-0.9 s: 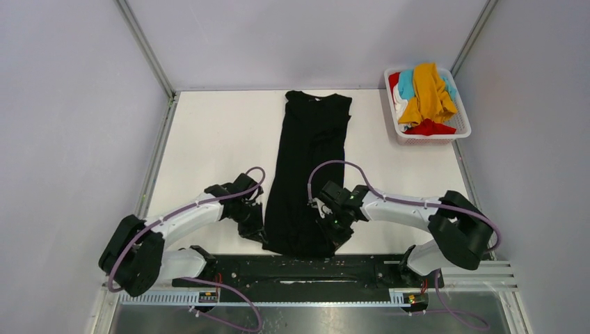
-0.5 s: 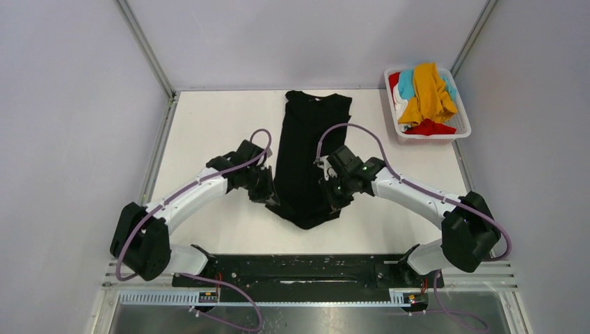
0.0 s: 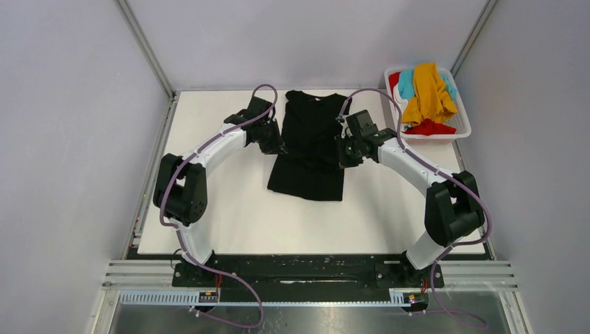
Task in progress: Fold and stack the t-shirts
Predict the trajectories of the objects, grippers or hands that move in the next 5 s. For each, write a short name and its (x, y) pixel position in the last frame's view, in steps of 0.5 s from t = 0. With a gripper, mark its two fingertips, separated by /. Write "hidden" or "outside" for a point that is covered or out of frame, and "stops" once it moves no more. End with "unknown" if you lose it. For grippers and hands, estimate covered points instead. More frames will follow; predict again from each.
black t-shirt: (311, 148) (311, 145) (312, 144) (312, 144) (312, 144) (308, 168) (310, 164) (310, 158) (311, 155) stops
robot's left gripper: (285, 152)/(286, 152) (286, 146)/(287, 145) (264, 127)/(284, 117) (260, 179)/(279, 171) (278, 181)/(279, 181) (272, 206)/(272, 206) (276, 180)/(277, 180) (279, 136)/(280, 135) (284, 123)/(290, 120) (278, 124)/(294, 116) (286, 138)/(290, 137)
robot's right gripper: (335, 167)/(335, 167) (337, 155)/(338, 155) (333, 136)/(355, 139) (328, 187)/(348, 187) (336, 195)/(342, 195) (339, 219)/(339, 219) (344, 188)/(344, 188) (347, 144)/(347, 144) (349, 131)/(349, 131) (343, 124)/(360, 133) (348, 130)/(366, 138)

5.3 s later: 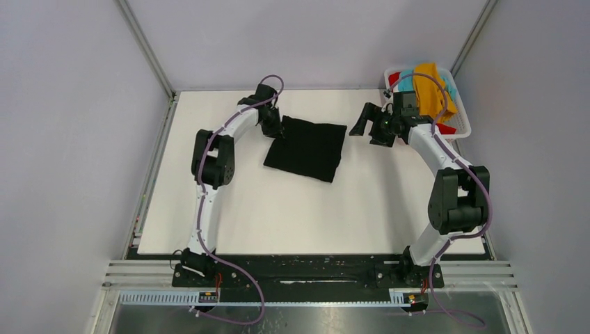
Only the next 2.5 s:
black t-shirt: (306, 149) (257, 131) (218, 119) (216, 117) stops
robot's left gripper: (281, 137)/(282, 137) (227, 127)/(228, 126) (197, 106)/(198, 106) (179, 102)/(189, 100) (191, 103)/(215, 94) (212, 160)/(235, 148)
robot's right gripper: (350, 133)/(369, 141) (355, 135)/(376, 141) (358, 134)/(380, 141) (363, 137)/(386, 143) (374, 147)/(397, 156) (386, 162)/(409, 172)

